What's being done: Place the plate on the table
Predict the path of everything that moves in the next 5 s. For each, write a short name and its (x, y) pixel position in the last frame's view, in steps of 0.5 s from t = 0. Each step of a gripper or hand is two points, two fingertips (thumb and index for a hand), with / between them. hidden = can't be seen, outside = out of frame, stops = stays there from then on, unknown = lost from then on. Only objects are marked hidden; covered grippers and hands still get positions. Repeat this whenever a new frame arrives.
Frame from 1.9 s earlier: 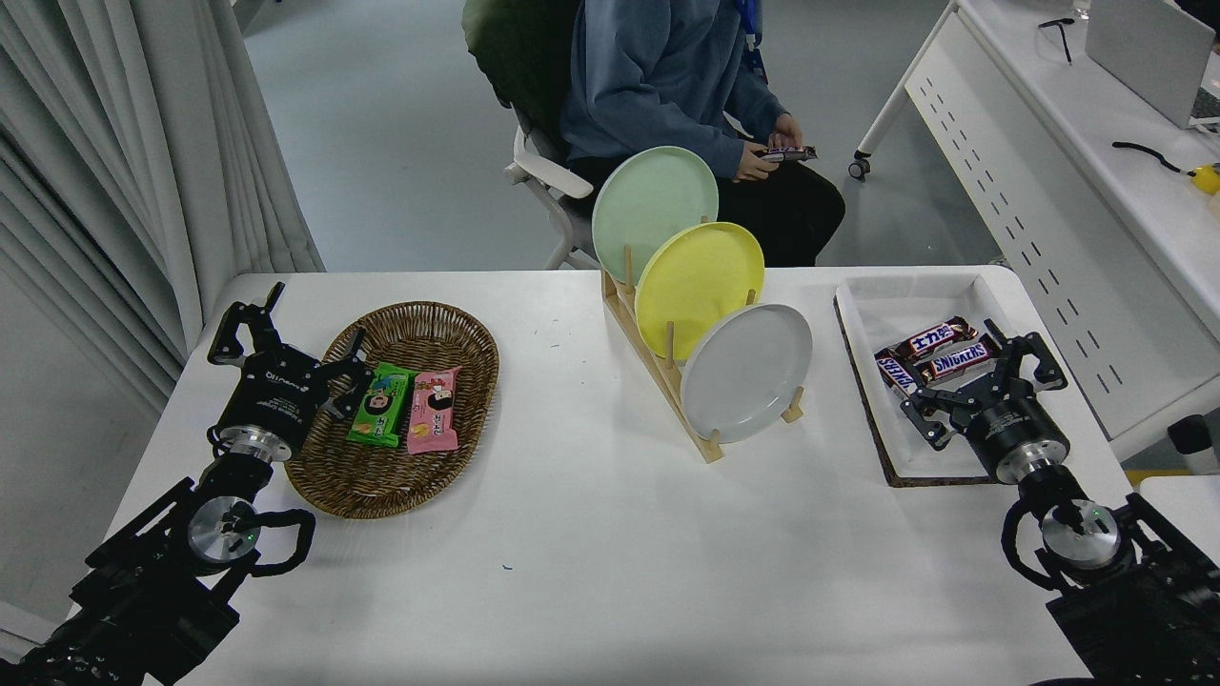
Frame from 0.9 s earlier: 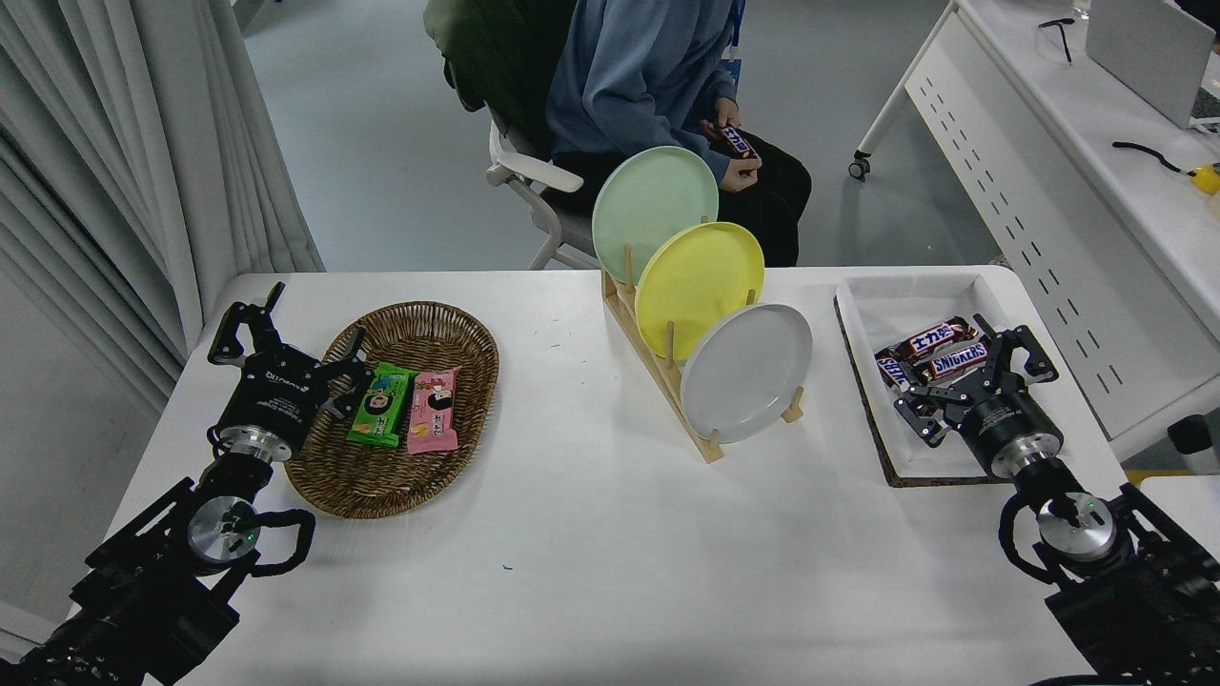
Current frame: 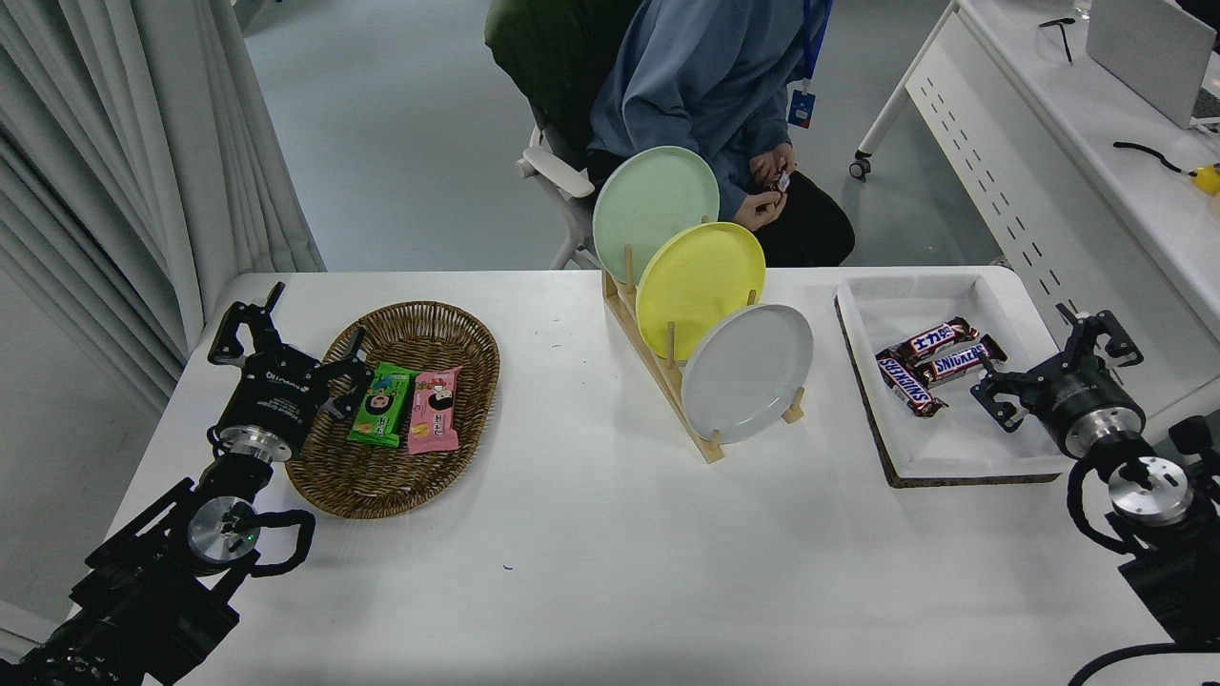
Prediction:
left hand: (780, 192)/(785, 200) (748, 211)/(753, 223) (744, 211)/(751, 221) (774, 200)/(781, 209) (793, 192)/(798, 201) (796, 187)/(800, 198) (814, 186)/(822, 197) (827, 195)/(835, 205) (826, 199)/(834, 208) (815, 183)/(824, 192) (798, 178)/(806, 185)
right hand: (774, 168)/(787, 173) (759, 187)/(774, 192) (752, 176)/(769, 186) (767, 160)/(782, 171) (771, 149)/(786, 159) (771, 148)/(787, 155) (796, 145)/(811, 154) (815, 151)/(830, 159) (820, 152)/(835, 161) (781, 149)/(797, 157) (761, 153)/(777, 162)
robot's right gripper: (1070, 312)/(994, 354) (1085, 262)/(1020, 321) (1022, 236)/(998, 313) (892, 253)/(882, 334) (836, 239)/(835, 322) (780, 258)/(792, 336) (739, 252)/(755, 325) (721, 272)/(728, 316) (722, 279)/(728, 318) (729, 289)/(734, 317) (747, 276)/(750, 303)

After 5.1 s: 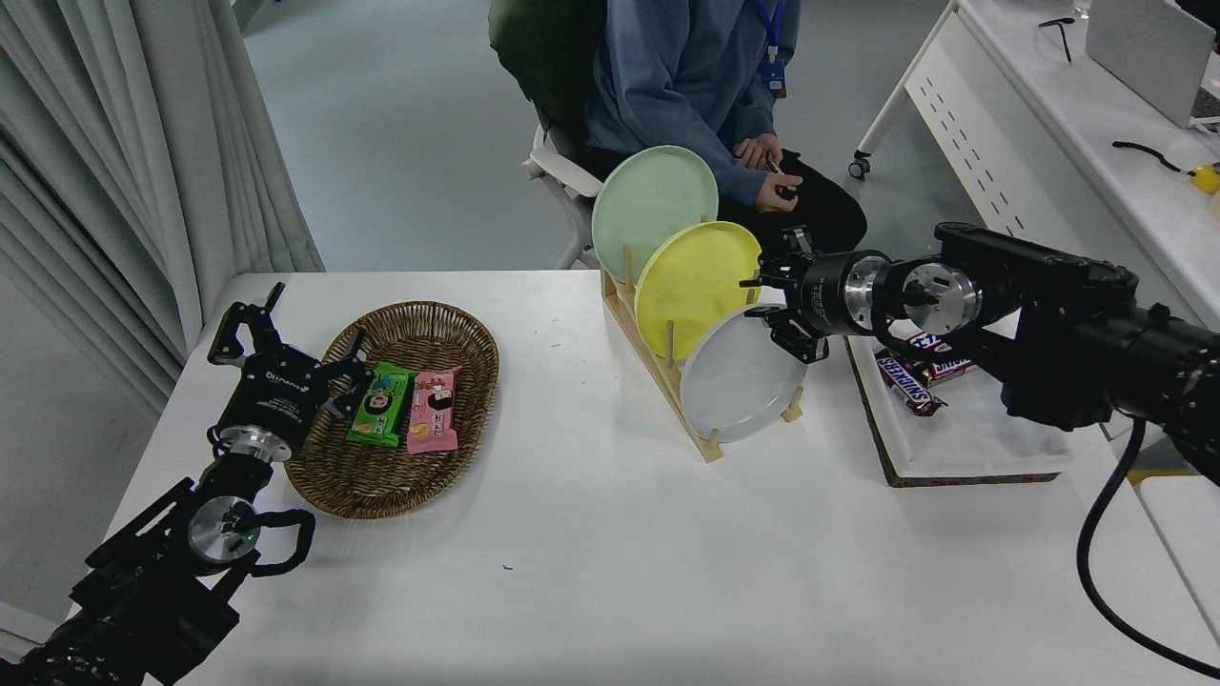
grey plate: (745, 373) (745, 373) (745, 373) (745, 373) (745, 373) (745, 373) (759, 349) (762, 283) (737, 204) (703, 189) (679, 246)
robot's right gripper: (751, 275)/(754, 301) (760, 277)/(763, 299) (759, 283)/(761, 299) (756, 285)/(758, 301) (757, 289)/(759, 299) (752, 294)/(753, 297) (754, 294)/(754, 294) (781, 193)/(781, 193) (771, 92)/(771, 92) (746, 96)/(746, 96) (728, 177)/(728, 177)

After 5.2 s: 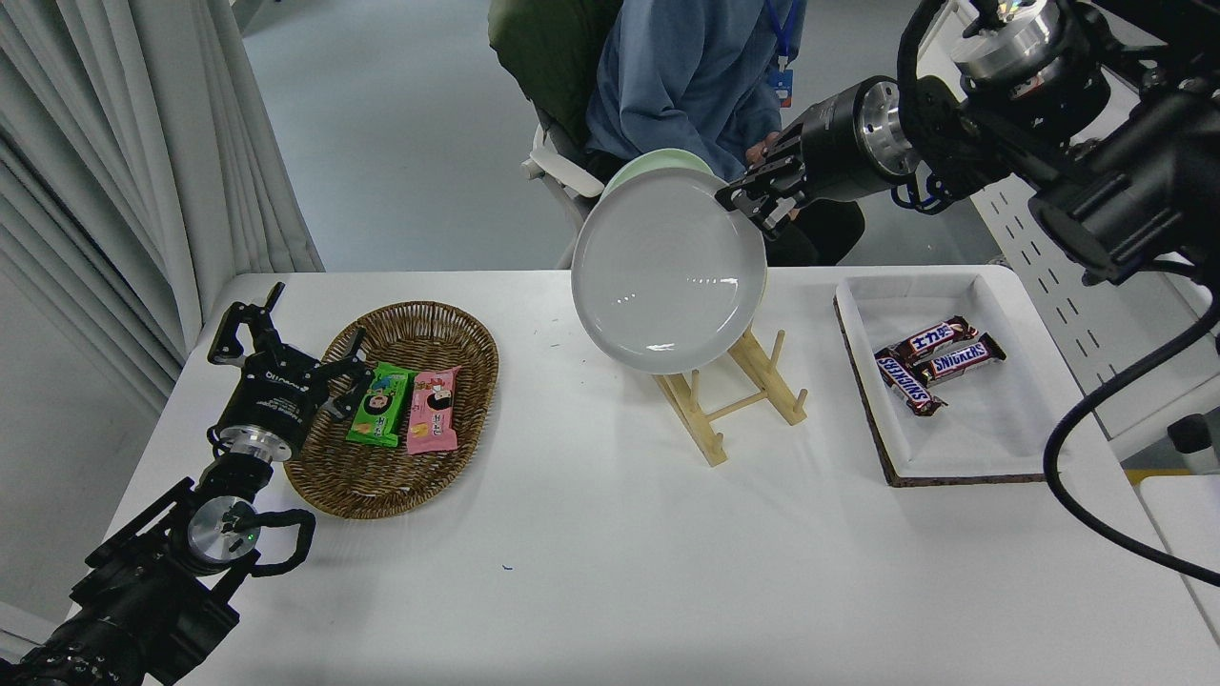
grey plate: (669, 271) (648, 348) (594, 436) (598, 512) (620, 545) (624, 557) (626, 559) (624, 574) stops
robot's right gripper: (734, 203)/(734, 203) (708, 294)/(708, 294) (647, 403)/(647, 403) (674, 478)/(674, 478) (687, 504)/(687, 504) (691, 517)/(691, 517) (692, 520)/(692, 520) (721, 502)/(673, 535) (643, 488)/(601, 533) (635, 365)/(605, 430) (778, 99)/(715, 169)

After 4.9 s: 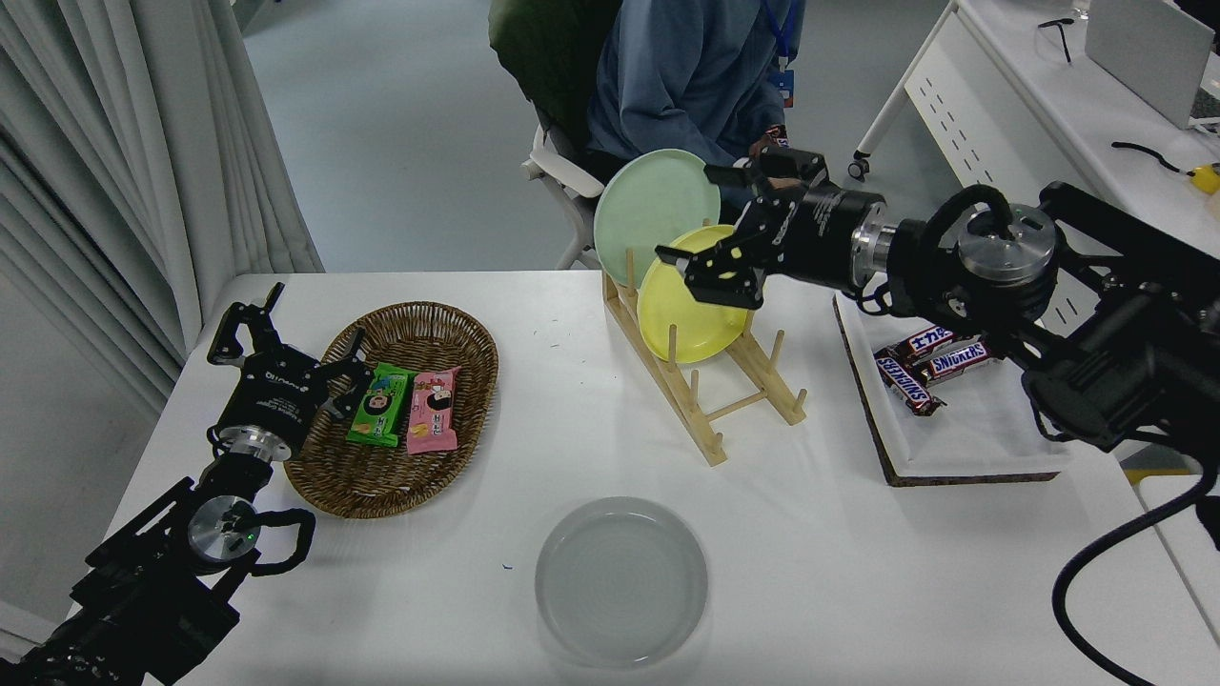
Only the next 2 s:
robot's right gripper: (734, 145)/(680, 216) (919, 50)/(844, 125) (939, 147)/(876, 211) (977, 237)/(912, 292) (1016, 268)/(941, 312)

